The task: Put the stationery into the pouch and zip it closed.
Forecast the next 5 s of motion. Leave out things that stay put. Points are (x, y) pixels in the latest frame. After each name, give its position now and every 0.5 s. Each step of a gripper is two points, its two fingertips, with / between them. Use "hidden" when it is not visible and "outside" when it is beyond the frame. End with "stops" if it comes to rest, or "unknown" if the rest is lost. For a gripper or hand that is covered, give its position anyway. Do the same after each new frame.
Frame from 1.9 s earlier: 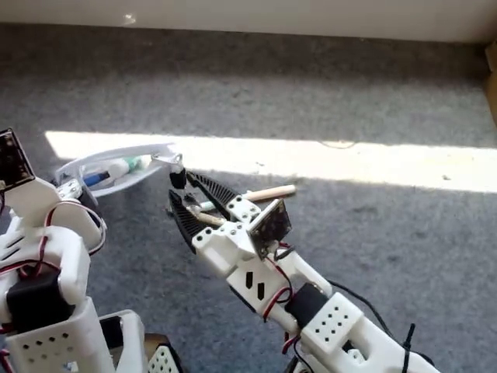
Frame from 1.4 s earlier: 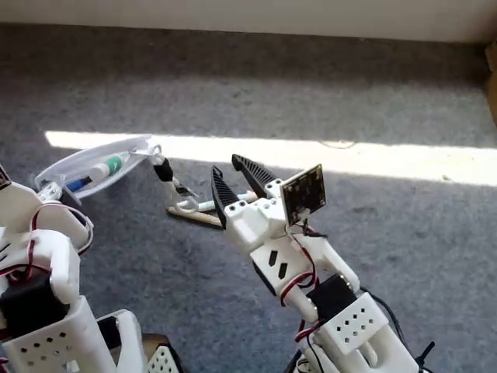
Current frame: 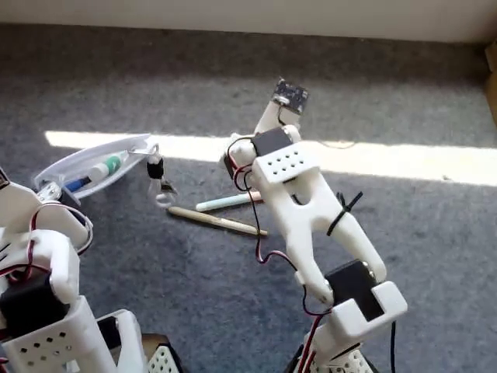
pink and light blue pen: (245, 198) (245, 198) (245, 198) (245, 198) (245, 199) (245, 202) (245, 205) (252, 193) (258, 184) (260, 184) (261, 189)
tan pen: (217, 221) (217, 221) (217, 221) (217, 221) (217, 223) (217, 229) (216, 235) stops
right gripper: (255, 190)/(272, 177) (274, 195)/(286, 179) (283, 196)/(293, 179) (284, 196)/(292, 179) (284, 196)/(290, 181) (283, 195)/(285, 183) (283, 194)/(280, 184) (287, 176)/(282, 167) (292, 161)/(286, 153) (292, 159)/(290, 151) (287, 163)/(293, 156)

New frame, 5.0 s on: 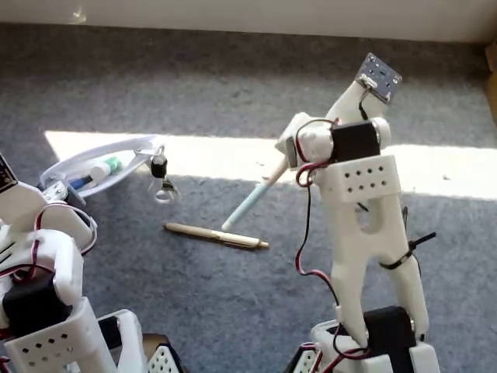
pink and light blue pen: (261, 189) (251, 183) (234, 179) (200, 174) (175, 168) (149, 162) (142, 173) (134, 181) (125, 179) (117, 176) (110, 177)
right gripper: (287, 163)/(293, 156) (274, 150)/(284, 151) (254, 143)/(268, 146) (219, 140)/(235, 141) (190, 147)/(204, 140) (160, 153)/(173, 140) (146, 169)/(158, 155) (133, 181)/(144, 167) (122, 180)/(133, 165) (111, 178)/(122, 164) (106, 182)/(116, 168)

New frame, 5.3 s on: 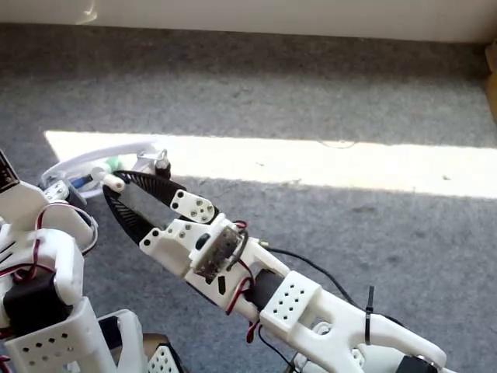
translucent zipper pouch: (102, 166) (102, 166) (101, 166) (102, 166) (104, 166) (104, 166) (102, 166) (101, 166) (99, 165) (93, 164) (82, 163)
pink and light blue pen: (107, 179) (103, 175) (100, 173) (102, 172) (107, 168) (109, 167) (109, 168) (108, 169) (106, 169) (101, 169) (92, 169)
blue-capped marker: (90, 179) (90, 179) (90, 179) (91, 178) (92, 177) (92, 176) (91, 176) (91, 176) (89, 177) (85, 178) (77, 180)
green and white glue stick: (108, 167) (108, 167) (108, 167) (108, 166) (109, 164) (108, 163) (107, 162) (107, 162) (105, 162) (102, 162) (93, 162)
left gripper: (68, 187)/(72, 186) (68, 187)/(72, 186) (68, 187)/(72, 186) (69, 187)/(73, 186) (71, 187)/(76, 185) (71, 187)/(75, 185) (69, 187)/(74, 186) (69, 187)/(74, 186) (67, 188)/(72, 186) (62, 188)/(67, 187) (54, 190)/(59, 188)
right gripper: (105, 186)/(115, 173) (98, 181)/(107, 168) (93, 178)/(101, 165) (100, 175)/(107, 162) (120, 167)/(127, 155) (126, 164)/(138, 150) (127, 152)/(145, 138) (137, 124)/(155, 116) (157, 124)/(176, 117) (196, 166)/(216, 156) (218, 210)/(236, 196)

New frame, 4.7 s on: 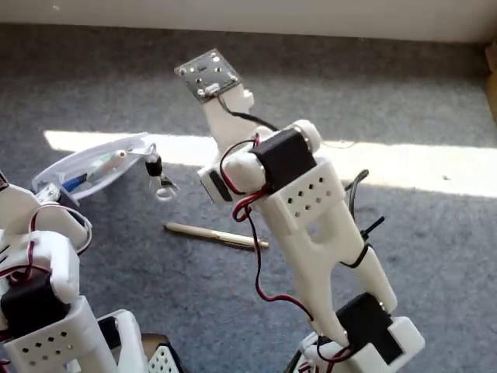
translucent zipper pouch: (91, 164) (82, 163) stops
tan pen: (216, 235) (216, 235) (216, 235) (216, 235) (218, 239) (235, 242) (255, 239) (254, 237) (253, 235) hidden (258, 235)
right gripper: (211, 183)/(231, 171) (217, 220)/(234, 206) (214, 240)/(228, 223) (211, 246)/(223, 228) (210, 245)/(218, 230) (220, 239)/(226, 231) (239, 233)/(248, 225) (237, 232)/(250, 221) (234, 231)/(251, 218) (235, 228)/(248, 217) (239, 217)/(248, 212)

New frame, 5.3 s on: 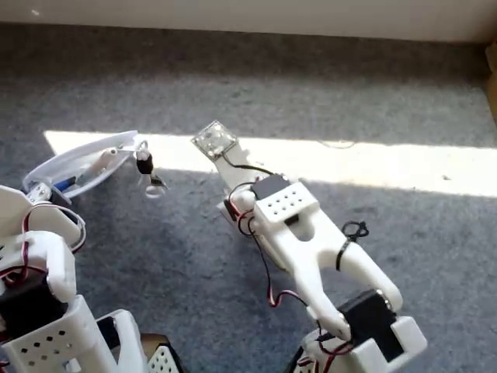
translucent zipper pouch: (80, 163) (113, 164) (129, 166) (145, 169) (148, 169) (148, 169) (147, 170) (143, 170) stops
pink and light blue pen: (91, 169) (119, 164) (134, 165) (148, 169) (151, 169) (151, 169) (151, 169) (147, 169) (147, 169) (146, 168) (145, 164)
tan pen: (259, 235) (241, 208) (236, 209) (225, 199) (207, 172) (182, 163) (169, 155) (161, 158) (158, 173) (148, 177) (147, 168)
blue-capped marker: (75, 180) (96, 170) (112, 166) (126, 168) (128, 169) (128, 169) (128, 169) (125, 169) (125, 169) (124, 169) (122, 166)
green and white glue stick: (92, 162) (112, 160) (130, 161) (146, 165) (149, 166) (149, 166) (148, 166) (145, 166) (145, 166) (145, 165) (142, 161)
left gripper: (53, 189)/(57, 187) (80, 181)/(84, 180) (93, 179)/(98, 177) (105, 180)/(109, 179) (107, 181)/(112, 180) (107, 181)/(112, 180) (106, 181)/(111, 180) stops
right gripper: (239, 214)/(248, 208) (225, 180)/(236, 175) (220, 179)/(234, 172) (217, 163)/(232, 158) (206, 137)/(226, 132) (186, 137)/(209, 129) (170, 137)/(191, 128) (157, 145)/(173, 136) (157, 168)/(168, 159) (148, 183)/(161, 169) (154, 189)/(178, 160)

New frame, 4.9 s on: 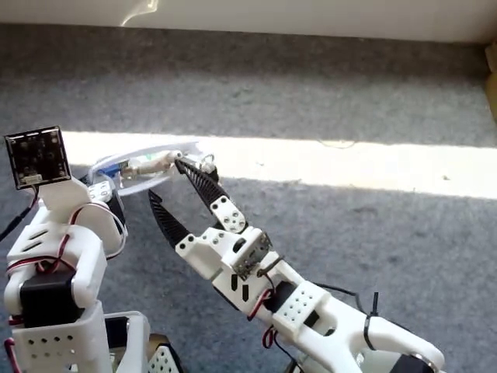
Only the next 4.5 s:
right gripper: (151, 191)/(176, 160) (168, 178)/(185, 158) (186, 165)/(194, 155) (192, 160)/(195, 157) (193, 168)/(196, 165) (207, 183)/(217, 177) (209, 200)/(232, 187) (198, 205)/(223, 187) (195, 199)/(220, 181) (192, 193)/(217, 176)

